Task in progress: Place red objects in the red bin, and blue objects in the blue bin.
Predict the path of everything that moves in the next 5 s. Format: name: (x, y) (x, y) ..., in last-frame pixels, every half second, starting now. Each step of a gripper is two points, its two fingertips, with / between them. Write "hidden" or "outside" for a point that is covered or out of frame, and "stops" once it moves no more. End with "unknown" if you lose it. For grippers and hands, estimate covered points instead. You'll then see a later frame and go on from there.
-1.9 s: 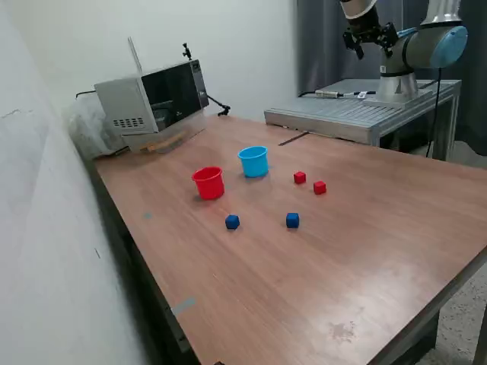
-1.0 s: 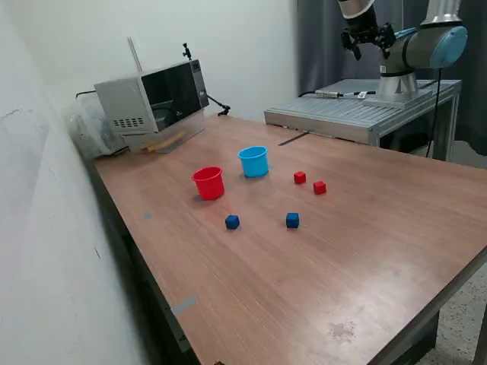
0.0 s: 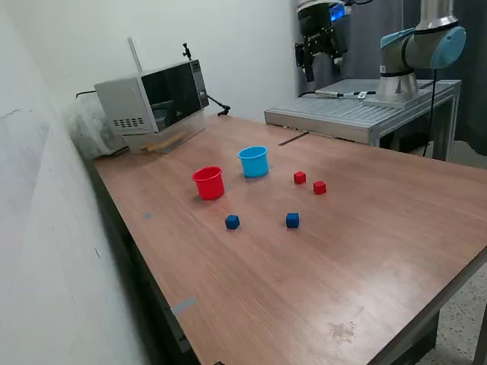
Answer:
red cube: (300, 178) (300, 178) (300, 178) (300, 178) (300, 178) (300, 178) (289, 167) (267, 141) (236, 124) (210, 134) (205, 154)
gripper: (312, 82)/(336, 76) (295, 119)/(314, 119) (293, 144)/(310, 147) (294, 163)/(311, 169) (292, 172)/(310, 178) (297, 178)/(304, 180) (290, 169)/(290, 169) (272, 142)/(272, 142) (235, 123)/(235, 123) (207, 136)/(207, 136) (206, 161)/(206, 161)

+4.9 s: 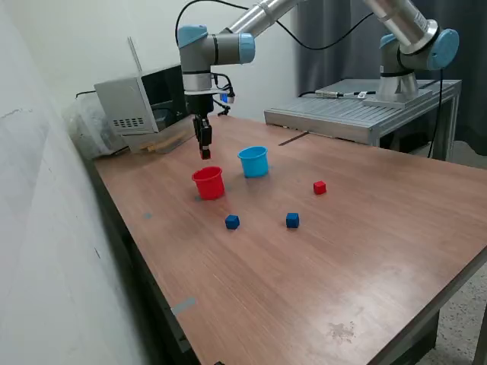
red cube: (320, 188) (320, 188) (320, 188) (320, 188) (320, 188) (320, 188) (320, 188) (320, 188) (320, 188) (320, 188) (303, 173)
gripper: (205, 157)/(205, 157) (206, 166)/(206, 166) (203, 164)/(203, 164) (216, 131)/(224, 138) (263, 112)/(273, 118) (302, 125)/(315, 130) (309, 157)/(321, 165) (316, 172)/(331, 182) (316, 178)/(330, 189) (321, 188)/(321, 188) (314, 179)/(314, 179)

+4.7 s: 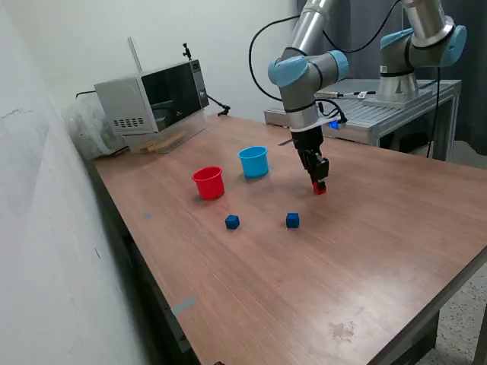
red cube: (320, 188) (292, 163) (265, 139) (237, 115) (211, 121) (202, 145) (201, 160) hidden hidden hidden hidden
gripper: (321, 188)/(321, 188) (309, 166)/(309, 166) (287, 137)/(287, 137) (238, 113)/(238, 113) (209, 116)/(209, 116) (201, 146)/(201, 146) (202, 161)/(202, 161) (203, 158)/(202, 164) (199, 144)/(203, 153) (202, 134)/(219, 140) (225, 144)/(255, 148)

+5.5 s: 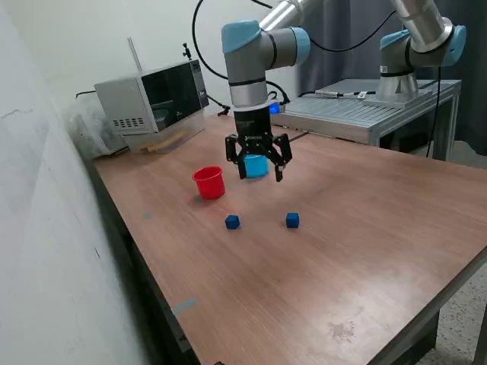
blue cube: (292, 221) (292, 221) (292, 221) (292, 221) (293, 220) (292, 219) (279, 183) (267, 149) (254, 133) hidden hidden
gripper: (246, 179)/(279, 181) (267, 197)/(303, 197) (275, 209)/(310, 208) (283, 216)/(319, 215) (301, 223)/(301, 223) (294, 220)/(294, 220) (283, 186)/(283, 186) (269, 142)/(269, 142) (257, 132)/(257, 132) (249, 132)/(249, 132) (251, 142)/(251, 142)

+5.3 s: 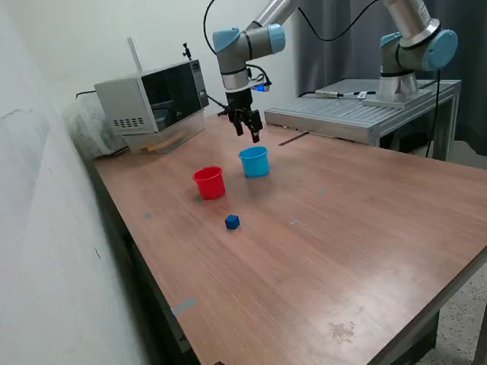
blue cube: (232, 222) (232, 222) (232, 222) (232, 222) (232, 222) (232, 222) (233, 222) (233, 219) (239, 197) (259, 156) (253, 138)
gripper: (242, 136)/(256, 142) (239, 135)/(255, 142) (227, 146)/(248, 153) (217, 175)/(243, 180) (215, 204)/(242, 210) (217, 214)/(244, 220) (231, 223)/(241, 225) (236, 226)/(236, 226) (236, 199)/(236, 199) (262, 157)/(262, 157) (255, 140)/(255, 140)

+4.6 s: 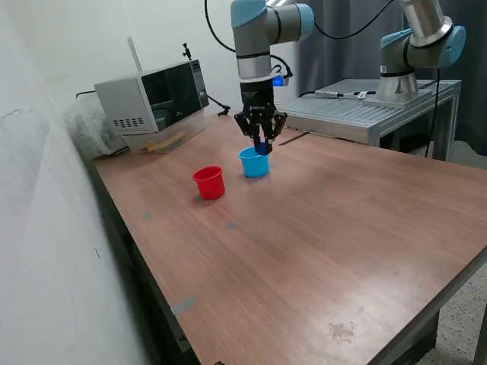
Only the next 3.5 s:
blue cube: (263, 148) (251, 135) (243, 134) hidden hidden hidden hidden hidden
gripper: (264, 151)/(264, 151) (251, 139)/(251, 139) (245, 137)/(245, 137) (247, 140)/(247, 140) (239, 135)/(257, 139) (266, 122)/(285, 126) (299, 90)/(320, 92) (330, 60)/(354, 60)

